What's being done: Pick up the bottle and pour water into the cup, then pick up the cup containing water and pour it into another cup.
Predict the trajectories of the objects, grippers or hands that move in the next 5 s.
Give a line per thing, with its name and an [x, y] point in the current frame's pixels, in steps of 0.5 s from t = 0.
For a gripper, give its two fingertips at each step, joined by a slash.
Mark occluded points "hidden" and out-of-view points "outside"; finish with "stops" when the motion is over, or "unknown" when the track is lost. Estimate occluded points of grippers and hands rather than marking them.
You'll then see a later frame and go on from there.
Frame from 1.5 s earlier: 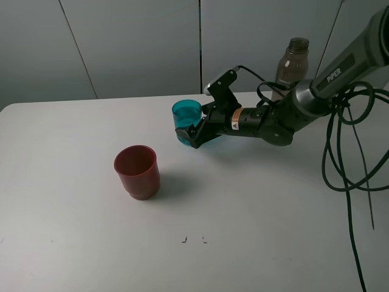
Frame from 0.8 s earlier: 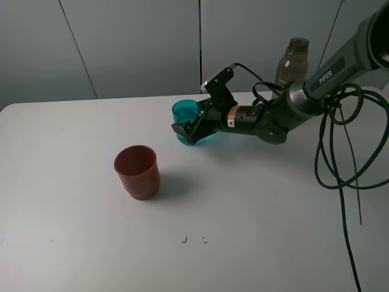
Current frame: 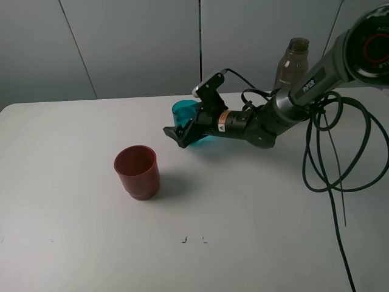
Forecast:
teal translucent cup: [188, 122] [187, 122] [185, 121] [184, 119] [182, 108] [175, 103] [166, 102] [159, 104] [156, 106] [155, 105] [152, 106]
black robot gripper: [163, 129]/[181, 108] [164, 129]/[180, 110] [166, 129]/[179, 112] [167, 127]/[178, 112] [165, 117]/[176, 103] [158, 115]/[169, 99] [149, 116]/[159, 100] [144, 120]/[152, 101] [143, 125]/[149, 101] [143, 126]/[147, 99] [140, 127]/[144, 100]

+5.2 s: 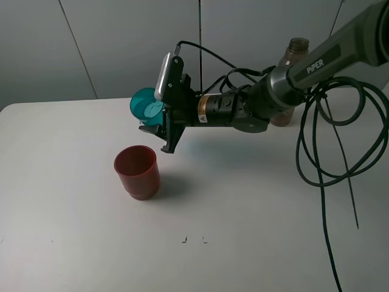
teal translucent cup: [150, 107] [146, 111] [144, 114] [143, 115] [142, 115] [142, 116] [141, 117] [140, 118] stops
black robot gripper: [139, 128]/[142, 100] [140, 130]/[138, 99] [141, 132]/[136, 98] [142, 132]/[134, 97] [143, 131]/[133, 97] [144, 131]/[132, 97] [145, 129]/[130, 97] [145, 127]/[127, 99] [145, 122]/[123, 103] [147, 118]/[120, 106] [144, 121]/[120, 103]

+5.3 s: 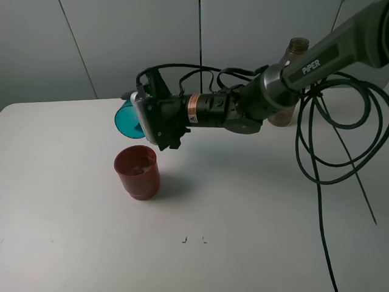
teal translucent cup: [133, 117] [155, 81] [175, 75] [192, 92] [203, 107] stops
black robot gripper: [138, 128]/[121, 97] [140, 92]/[146, 75] [154, 84]/[170, 72] [172, 98]/[188, 87] [185, 112]/[201, 100] [187, 113]/[203, 102] [183, 116]/[204, 99] [189, 119]/[210, 100] [207, 128]/[228, 107] outside outside

